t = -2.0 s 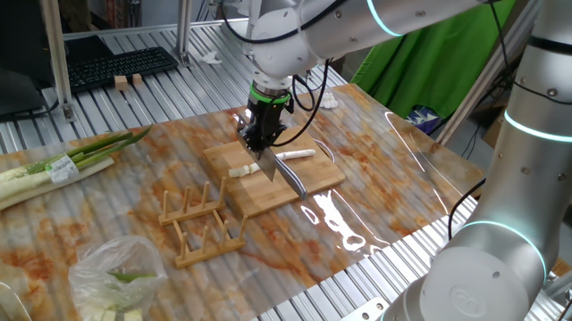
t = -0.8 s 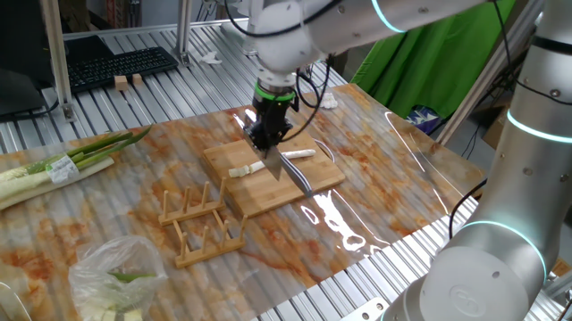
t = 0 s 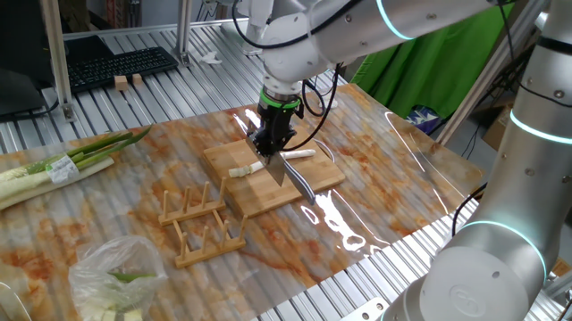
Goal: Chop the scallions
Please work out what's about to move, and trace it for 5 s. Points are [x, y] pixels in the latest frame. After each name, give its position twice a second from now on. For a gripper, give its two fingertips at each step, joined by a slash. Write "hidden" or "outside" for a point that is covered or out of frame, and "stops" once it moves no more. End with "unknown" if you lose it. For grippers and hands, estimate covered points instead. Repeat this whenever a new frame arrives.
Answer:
steel cleaver: [279, 170] [277, 170] [273, 169] [269, 176] [267, 178] [271, 173] [274, 172] [274, 175] [274, 178] [279, 174] [283, 169]
gripper: [266, 162]/[266, 162] [262, 161]/[262, 160] [261, 162]/[261, 162] [255, 169]/[256, 169] [256, 170]/[256, 170] [259, 166]/[259, 165] [264, 160]/[264, 160] [268, 161]/[268, 161] [263, 169]/[263, 169] [264, 168]/[264, 168] [271, 162]/[271, 162]

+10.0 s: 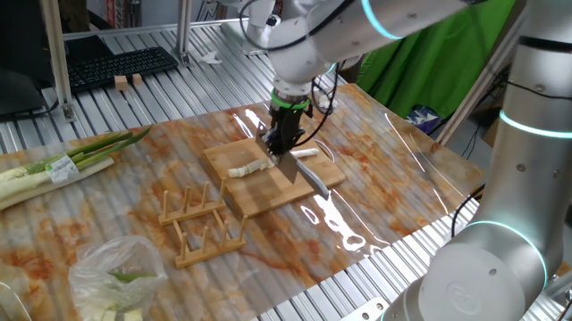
steel cleaver: [291, 168] [296, 164] [300, 162] [296, 168] [294, 171] [299, 165] [304, 163] [304, 164] [300, 169] [303, 169] [309, 162]
gripper: [276, 162]/[276, 162] [283, 157]/[283, 157] [286, 157]/[286, 156] [282, 160]/[283, 160] [279, 166]/[280, 166] [284, 161]/[284, 161] [289, 157]/[290, 157] [292, 157]/[292, 157] [287, 163]/[287, 163] [287, 165]/[287, 165] [293, 157]/[293, 157]

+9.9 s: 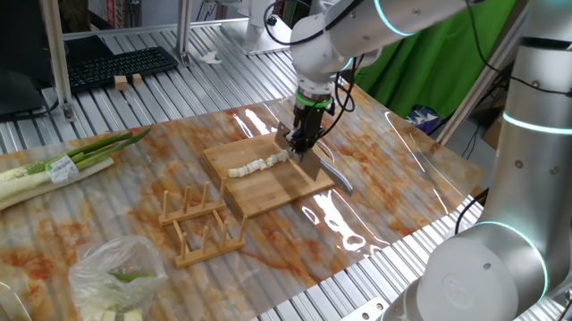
steel cleaver: [312, 162] [316, 153] [317, 152] [315, 155] [313, 158] [315, 155] [319, 144] [318, 147] [316, 155] [316, 154] [319, 145]
gripper: [299, 158]/[299, 158] [303, 149]/[303, 149] [303, 148]/[303, 148] [300, 153]/[300, 153] [299, 155]/[299, 155] [302, 150]/[302, 150] [305, 142]/[305, 142] [303, 146]/[304, 146] [301, 152]/[301, 152] [302, 151]/[302, 151] [306, 142]/[306, 141]

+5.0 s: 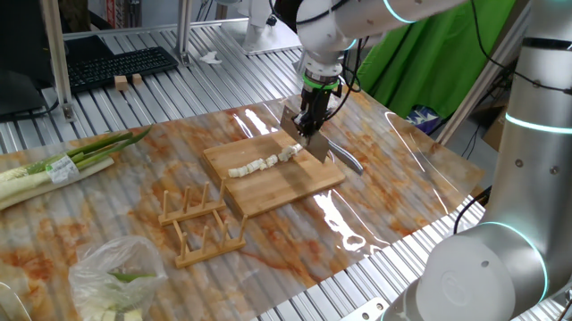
steel cleaver: [319, 145] [322, 140] [322, 142] [321, 145] [321, 146] [325, 137] [326, 135] [327, 135] [326, 138] [324, 141] [322, 144]

